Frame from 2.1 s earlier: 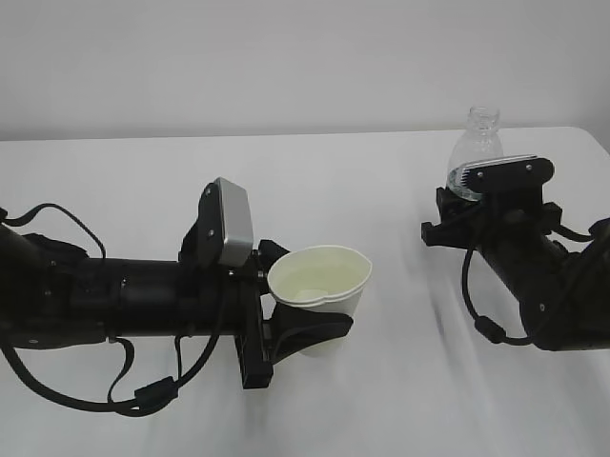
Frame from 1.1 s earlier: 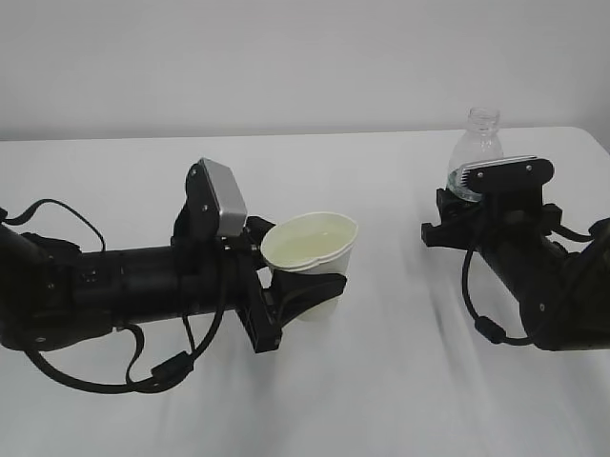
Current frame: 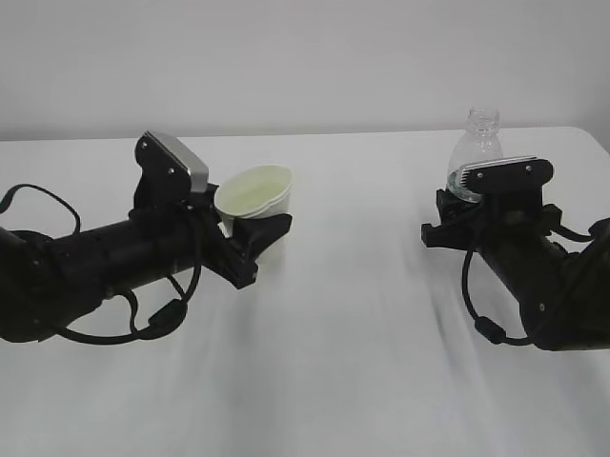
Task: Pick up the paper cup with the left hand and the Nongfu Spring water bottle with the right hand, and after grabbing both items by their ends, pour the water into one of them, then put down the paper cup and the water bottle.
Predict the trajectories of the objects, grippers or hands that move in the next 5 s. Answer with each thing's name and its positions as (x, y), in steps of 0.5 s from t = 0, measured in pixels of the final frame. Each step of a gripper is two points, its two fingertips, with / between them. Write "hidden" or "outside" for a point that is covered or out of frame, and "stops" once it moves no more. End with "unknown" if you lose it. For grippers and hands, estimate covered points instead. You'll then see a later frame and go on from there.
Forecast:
white paper cup: (255, 212) (216, 192) (169, 175) (131, 168) (99, 165) (91, 189) (83, 202) (85, 208) (88, 210) (92, 212) (95, 213)
clear water bottle with green label: (471, 181) (471, 181) (471, 181) (471, 181) (471, 181) (469, 182) (468, 182) (465, 190) stops
robot's left gripper: (261, 201)/(286, 221) (219, 184)/(245, 199) (172, 170)/(199, 181) (124, 161)/(153, 169) (99, 162)/(129, 168) (90, 185)/(121, 189) (81, 198)/(113, 200) (81, 206)/(113, 208) (83, 206)/(117, 209) (85, 206)/(128, 211) (82, 212)/(126, 217)

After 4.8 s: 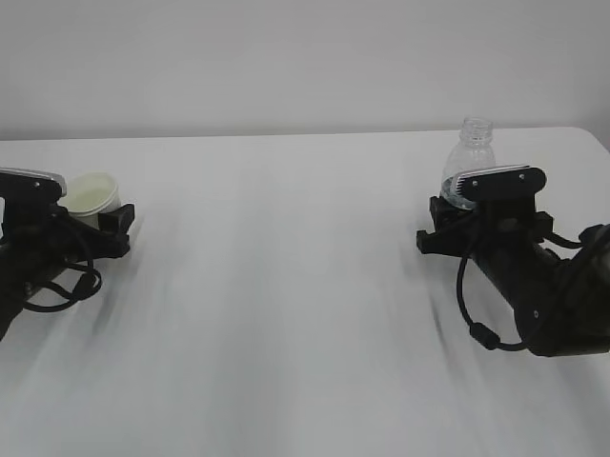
clear water bottle with green label: (464, 190) (463, 190) (463, 190) (463, 189) (459, 190) (455, 192) stops
robot's left gripper: (85, 206)/(129, 211) (75, 222)/(120, 227) (66, 228)/(112, 235) (87, 236)/(131, 248) (98, 232)/(140, 247) (86, 229)/(130, 241) (85, 229)/(129, 241) (84, 229)/(128, 240) (81, 231)/(125, 241) (59, 224)/(107, 232) (7, 154)/(63, 161)
robot's right gripper: (437, 207)/(474, 201) (436, 208)/(473, 201) (436, 208)/(473, 201) (436, 205)/(473, 198) (431, 206)/(467, 200) (428, 207)/(464, 201) (423, 207)/(462, 199) (421, 216)/(467, 206) (434, 221)/(483, 211) (436, 212)/(486, 202) (443, 202)/(494, 192)

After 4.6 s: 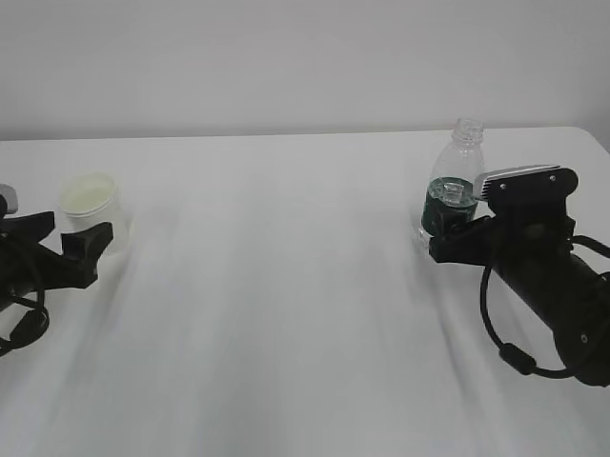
robot's left gripper: (57, 221)/(105, 229) outside/(55, 155) outside outside outside outside outside stops
robot's right gripper: (437, 210)/(488, 199) (443, 202)/(494, 192) (446, 181)/(499, 170) (461, 143)/(518, 129) (483, 125)/(545, 109) (510, 118)/(576, 100) (560, 102)/outside outside outside outside outside

